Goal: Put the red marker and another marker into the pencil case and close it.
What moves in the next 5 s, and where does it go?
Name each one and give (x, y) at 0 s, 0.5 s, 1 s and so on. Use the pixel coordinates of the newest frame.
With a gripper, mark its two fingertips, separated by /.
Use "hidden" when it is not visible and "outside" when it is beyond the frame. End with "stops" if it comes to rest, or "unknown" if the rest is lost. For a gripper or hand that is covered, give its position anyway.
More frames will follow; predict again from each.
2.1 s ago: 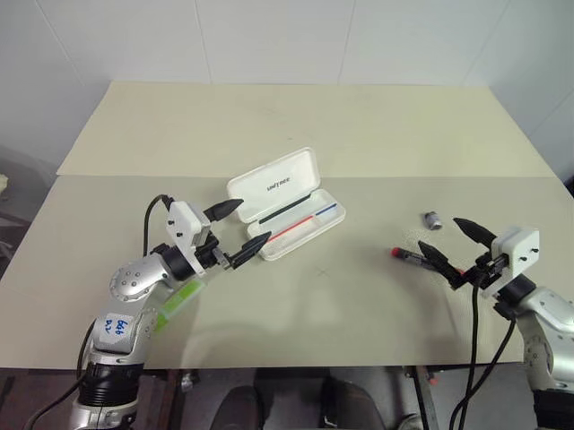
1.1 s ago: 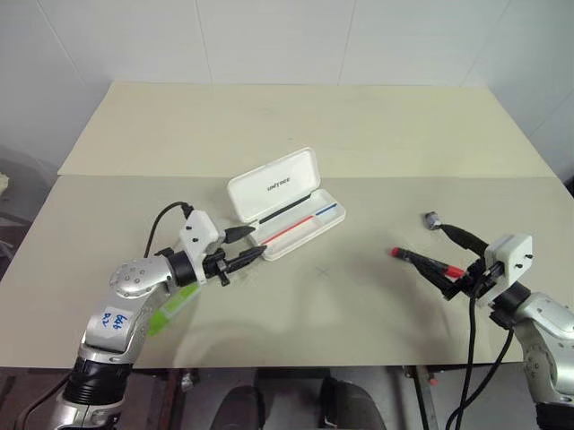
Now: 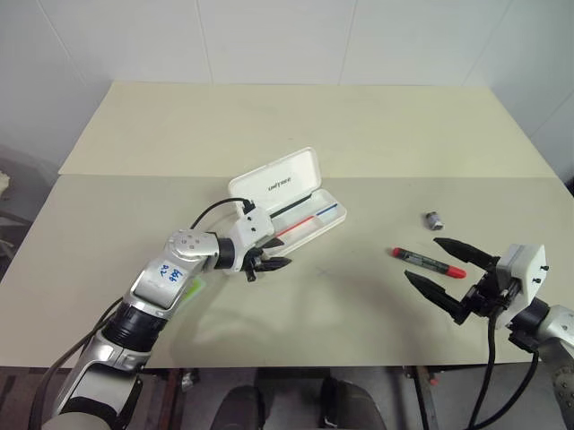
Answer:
white pencil case: (286, 204) (288, 204) (296, 206) (306, 212) (312, 227) (319, 241) (320, 247) (318, 248) (315, 248) (313, 248) (309, 249)
red-capped marker: (430, 262) (430, 262) (431, 263) (432, 264) (433, 265) (433, 265) (432, 265) (430, 263) (428, 262) (425, 262) (416, 261)
left gripper: (284, 244)/(292, 260) (288, 247)/(296, 266) (289, 251)/(295, 264) (291, 257)/(294, 265) (296, 268)/(297, 288) (300, 279)/(301, 311) (293, 279)/(295, 315) (270, 262)/(274, 300) (246, 244)/(253, 285) (233, 234)/(243, 275) (234, 236)/(243, 278)
right gripper: (433, 239)/(404, 271) (417, 242)/(404, 286) (417, 233)/(405, 277) (416, 232)/(404, 276) (415, 235)/(404, 279) (415, 238)/(404, 281) (415, 240)/(405, 282) (419, 244)/(411, 282) (423, 248)/(417, 281) (425, 257)/(421, 276) (415, 255)/(411, 266)

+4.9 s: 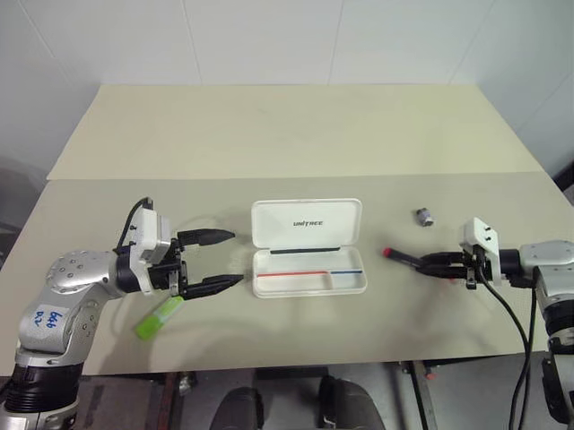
red-capped marker: (420, 264) (400, 246) (332, 272) (310, 260) (305, 259) (304, 261) (303, 261) (302, 261) (304, 261) stops
green highlighter: (167, 312) (167, 312) (167, 312) (167, 312) (167, 312) (167, 312) (167, 313) (167, 314) (165, 310) (171, 300) (191, 288)
left gripper: (236, 235)/(244, 277) (229, 242)/(239, 282) (228, 243)/(238, 282) (228, 246)/(240, 285) (228, 245)/(241, 284) (218, 254)/(233, 290) (166, 286)/(194, 313) (144, 300)/(177, 321) (149, 301)/(174, 317) (165, 296)/(178, 308) (184, 284)/(197, 298)
right gripper: (419, 259)/(415, 270) (398, 240)/(396, 254) (331, 266)/(330, 279) (311, 254)/(311, 267) (303, 248)/(306, 271) (306, 234)/(315, 279) (355, 207)/(358, 249) (364, 202)/(368, 245) (355, 207)/(363, 252) (355, 207)/(363, 254) (358, 212)/(366, 259)

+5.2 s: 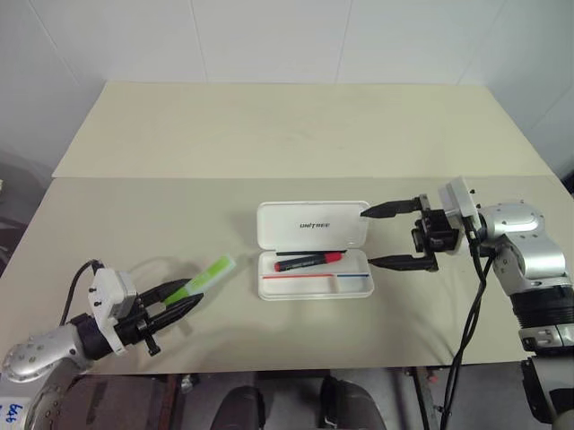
green highlighter: (199, 283) (255, 268) (293, 276) (300, 281) (300, 283) (300, 285) (298, 285) stops
small gray eraser: hidden (430, 219) (432, 219) (432, 219) (432, 219) (432, 219) (430, 219) (426, 218) (424, 217) (421, 215) (417, 210)
left gripper: (192, 279)/(205, 294) (247, 260)/(253, 280) (282, 266)/(289, 286) (292, 263)/(299, 292) (297, 257)/(304, 297) (288, 249)/(296, 296) (265, 233)/(275, 281) (258, 217)/(269, 266) stops
right gripper: (360, 214)/(367, 261) (390, 228)/(395, 278) (404, 235)/(405, 286) (405, 235)/(404, 285) (403, 234)/(402, 283) (406, 221)/(392, 259) (416, 200)/(383, 217) (424, 201)/(396, 207) (427, 209)/(412, 210) (422, 206)/(410, 208) (413, 202)/(404, 207)

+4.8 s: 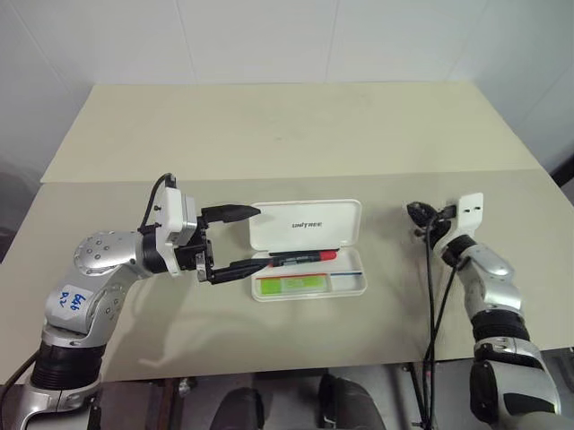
small gray eraser: (418, 211) (415, 208) (378, 249) (356, 265) (352, 280) (345, 277) (347, 276) (348, 276) stops
left gripper: (262, 211)/(273, 260) (260, 221)/(273, 269) (259, 234)/(271, 281) (253, 237)/(267, 285) (252, 240)/(267, 288) (252, 235)/(267, 283) (250, 233)/(265, 280) (238, 235)/(251, 271) (228, 235)/(229, 240) (220, 201)/(221, 204) (255, 209)/(257, 213)
right gripper: (416, 202)/(406, 206) (408, 201)/(402, 209) (366, 244)/(365, 255) (343, 261)/(343, 272) (339, 276)/(340, 287) (331, 268)/(335, 286) (342, 239)/(348, 279) (383, 214)/(384, 256) (394, 216)/(395, 260) (389, 216)/(390, 262) (386, 220)/(387, 266)

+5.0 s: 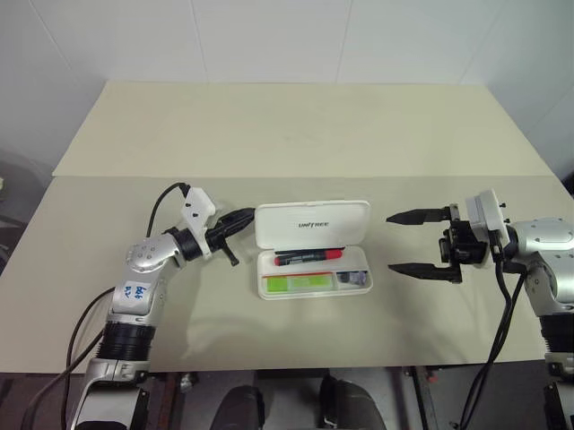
white pencil case: (314, 249) (317, 269) stops
left gripper: (255, 209)/(257, 213) (280, 239)/(282, 242) (297, 257)/(299, 261) (301, 262)/(303, 265) (303, 262)/(305, 266) (259, 230)/(270, 254) (287, 250)/(291, 268) (295, 260)/(299, 272) (303, 271)/(306, 277) (291, 261)/(295, 272) (257, 232)/(266, 262)
right gripper: (386, 220)/(387, 266) (383, 218)/(383, 263) (386, 236)/(384, 281) (386, 232)/(381, 277) (381, 228)/(375, 273) (378, 220)/(375, 263) (379, 225)/(375, 268) (381, 229)/(378, 273) (383, 234)/(381, 279) (382, 230)/(380, 275) (381, 219)/(378, 262)

